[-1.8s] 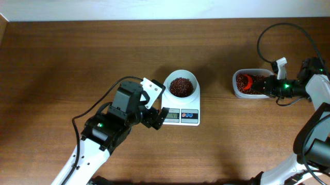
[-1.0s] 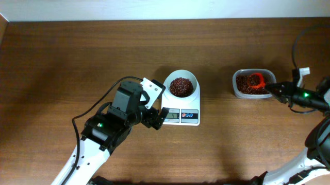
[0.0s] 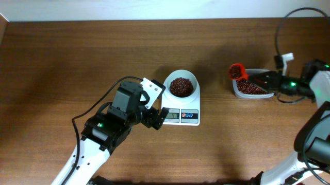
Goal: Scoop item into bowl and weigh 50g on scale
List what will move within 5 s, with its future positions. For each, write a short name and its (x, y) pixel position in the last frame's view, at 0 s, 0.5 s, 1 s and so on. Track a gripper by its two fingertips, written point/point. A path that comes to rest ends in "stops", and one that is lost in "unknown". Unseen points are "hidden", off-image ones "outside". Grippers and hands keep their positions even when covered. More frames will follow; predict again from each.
red measuring scoop: (245, 76) (230, 78) (215, 81) (200, 86) (191, 87) (192, 82) (192, 80) (192, 79) (193, 78) stops
robot's right gripper: (249, 78)/(249, 78) (218, 83)/(218, 83) (217, 83)/(217, 83) (198, 91)/(198, 91) (196, 89)/(196, 89) (196, 82)/(196, 82) (196, 81)/(196, 81) (196, 80)/(196, 80) stops

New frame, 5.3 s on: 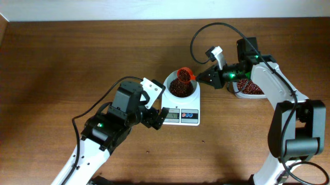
red measuring scoop: (194, 77) (193, 78) (193, 78) (192, 78) (201, 70) (230, 59) (259, 67) (263, 73) (267, 79) (254, 81) (254, 83)
robot's right gripper: (197, 78)/(197, 78) (196, 79)/(196, 79) (196, 79)/(196, 79) (196, 79)/(196, 78) (206, 72)/(206, 72) (234, 62)/(234, 62) (264, 71)/(264, 71) (281, 86)/(281, 86) (266, 82)/(266, 82) (250, 82)/(250, 82) (249, 83)/(269, 86)

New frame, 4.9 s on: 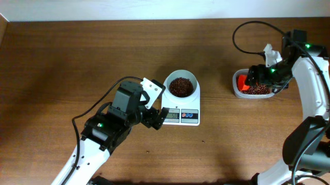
red measuring scoop: (251, 82) (266, 87) (270, 89) stops
robot's left gripper: (146, 94)/(168, 109) (146, 94)/(168, 109) (146, 94)/(168, 109) (146, 94)/(168, 109) (146, 94)/(168, 109) (146, 94)/(168, 109) (146, 94)/(168, 110) (158, 102)/(178, 119) (159, 105)/(178, 121) (147, 85)/(169, 99) (102, 97)/(129, 103)
robot's right gripper: (246, 83)/(265, 85) (261, 86)/(286, 92) (277, 95)/(301, 104) (271, 88)/(294, 92) (252, 88)/(276, 84) stops

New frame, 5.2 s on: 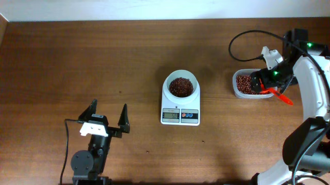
robot's left gripper: (97, 100)/(125, 104) (98, 111)/(124, 113) stops
robot's right gripper: (252, 88)/(276, 84) (252, 88)/(276, 84) (252, 88)/(276, 84) (252, 88)/(276, 84) (252, 88)/(276, 84) (252, 88)/(276, 84) (253, 85)/(277, 81) (268, 58)/(302, 49) (256, 83)/(291, 79) (243, 106)/(272, 102) (242, 113)/(270, 111)

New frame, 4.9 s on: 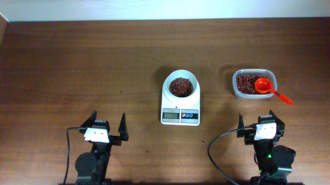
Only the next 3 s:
robot's right gripper: (241, 114)/(269, 111) (248, 111)/(277, 112) stops

